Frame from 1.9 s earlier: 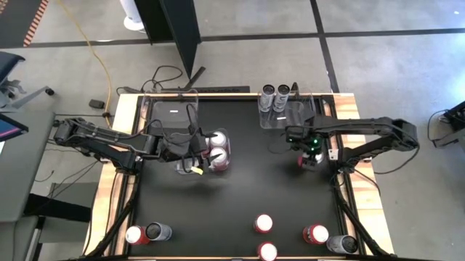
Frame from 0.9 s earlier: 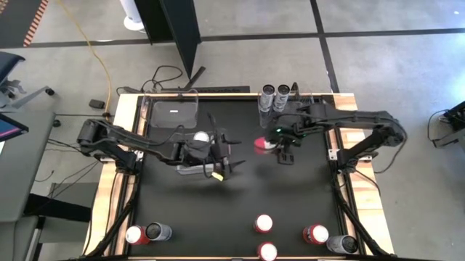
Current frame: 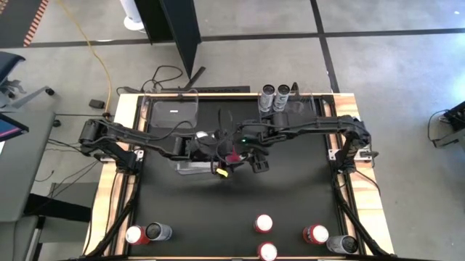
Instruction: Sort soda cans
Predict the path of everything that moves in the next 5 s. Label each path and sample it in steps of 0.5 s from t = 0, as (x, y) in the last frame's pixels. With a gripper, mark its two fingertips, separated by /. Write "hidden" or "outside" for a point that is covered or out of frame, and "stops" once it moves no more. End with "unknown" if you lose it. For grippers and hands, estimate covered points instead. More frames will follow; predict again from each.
red soda can: (235, 154) (233, 154) (233, 154) (231, 150) (224, 144) (202, 145) (199, 149) stops
robot's left gripper: (242, 144)/(245, 163) (242, 143)/(244, 161) (242, 144)/(244, 159) (239, 142)/(243, 156) (224, 137)/(230, 150) (204, 138)/(211, 150) (202, 141)/(208, 154) (203, 144)/(208, 157) (204, 145)/(209, 158) (204, 144)/(209, 157) (205, 142)/(211, 154)
robot's right gripper: (247, 160)/(243, 145) (242, 163)/(238, 147) (242, 165)/(237, 147) (247, 160)/(240, 138) (250, 151)/(245, 126) (230, 161)/(224, 140) (211, 159)/(207, 147) (198, 147)/(198, 147) (198, 151)/(198, 151) (198, 152)/(198, 152) (197, 156)/(197, 156)

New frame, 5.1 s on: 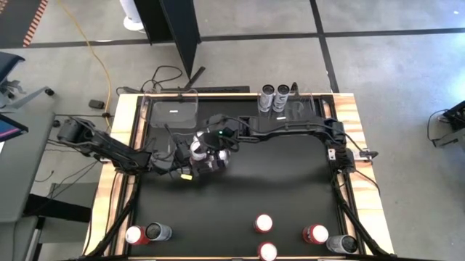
robot's left gripper: (205, 142)/(211, 155) (207, 145)/(213, 157) (208, 145)/(214, 159) (210, 145)/(215, 159) (209, 144)/(215, 158) (207, 139)/(214, 153) (199, 132)/(207, 147) (186, 138)/(191, 152) (188, 151)/(188, 152) (198, 161)/(198, 161) (188, 176)/(188, 187)
robot's right gripper: (197, 157)/(197, 157) (198, 160)/(198, 160) (200, 160)/(200, 160) (203, 161)/(203, 161) (203, 159)/(203, 159) (200, 155)/(200, 155) (194, 152)/(194, 152) (208, 133)/(208, 133) (246, 133)/(246, 133) (271, 151)/(271, 151) (263, 163)/(263, 163)

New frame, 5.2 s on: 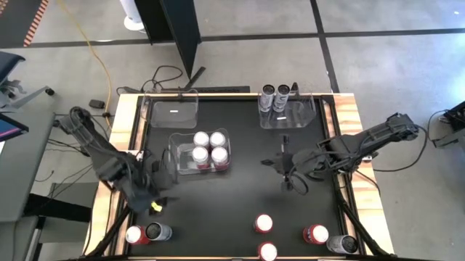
robot's left gripper: (178, 186)/(178, 200) (154, 207)/(157, 223) (147, 228)/(151, 245) (141, 230)/(146, 247) (139, 228)/(146, 247) (146, 222)/(151, 244) (145, 219)/(150, 241) (149, 220)/(155, 242) (152, 221)/(157, 242) (154, 221)/(159, 242) (156, 221)/(160, 242)
robot's right gripper: (261, 163)/(261, 163) (260, 163)/(260, 163) (260, 164)/(260, 164) (260, 165)/(260, 165) (259, 166)/(259, 166) (259, 168)/(259, 168) (258, 168)/(258, 168) (258, 168)/(258, 168) (258, 168)/(258, 168) (259, 171)/(259, 171) (260, 174)/(260, 174)

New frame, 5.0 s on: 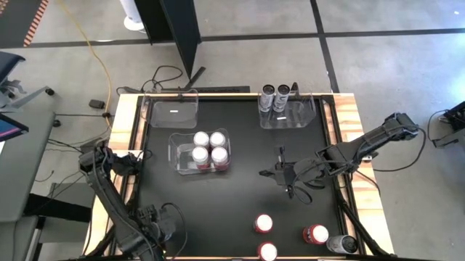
slim silver can: (159, 232) (159, 232) (160, 231) (169, 218) (185, 195) (201, 173) (224, 129) (247, 110) (257, 110) (258, 116) (263, 120)
robot's left gripper: (156, 221)/(160, 242) (159, 223)/(162, 239) (159, 225)/(162, 239) (163, 219)/(166, 233) (170, 212)/(172, 226) (194, 179)/(194, 194) (223, 111)/(226, 125) (244, 101)/(246, 113) (257, 98)/(255, 111) (260, 109)/(254, 121) (266, 112)/(257, 123)
robot's right gripper: (260, 174)/(260, 174) (260, 174)/(260, 174) (260, 174)/(260, 174) (261, 174)/(261, 174) (269, 173)/(269, 173) (273, 168)/(273, 168) (274, 153)/(274, 153) (276, 151)/(276, 151) (278, 139)/(278, 138) (267, 129)/(273, 113) (264, 128)/(270, 111)

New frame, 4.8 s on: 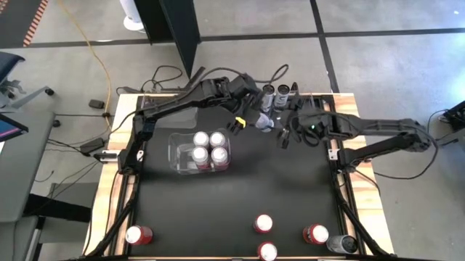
slim silver can: (261, 120) (266, 120) (265, 119) (265, 119) (265, 117) (267, 112) (270, 106) (273, 101) (273, 101) (269, 107) (269, 110)
robot's left gripper: (264, 112)/(256, 124) (267, 112)/(259, 123) (269, 113)/(261, 124) (268, 113)/(259, 125) (267, 108)/(258, 123) (260, 96)/(253, 114) (253, 83)/(247, 102) (256, 78)/(254, 95) (264, 81)/(261, 98) (264, 88)/(262, 99) (264, 85)/(264, 85)
robot's right gripper: (266, 126)/(273, 109) (263, 129)/(268, 112) (254, 131)/(256, 116) (253, 130)/(255, 116) (253, 127)/(256, 115) (255, 119)/(259, 108) (256, 108)/(263, 99) (262, 100)/(271, 93) (265, 99)/(274, 94) (257, 102)/(267, 97) (260, 99)/(270, 94)

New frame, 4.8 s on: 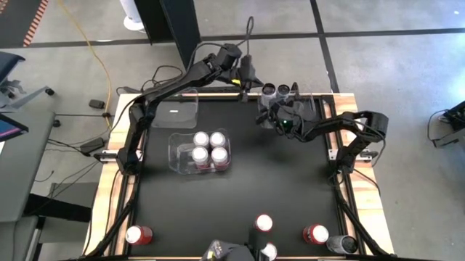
robot's left gripper: (264, 85)/(264, 86) (267, 88)/(267, 88) (270, 90)/(270, 90) (269, 92)/(269, 92) (268, 94)/(268, 94) (269, 100)/(269, 100) stops

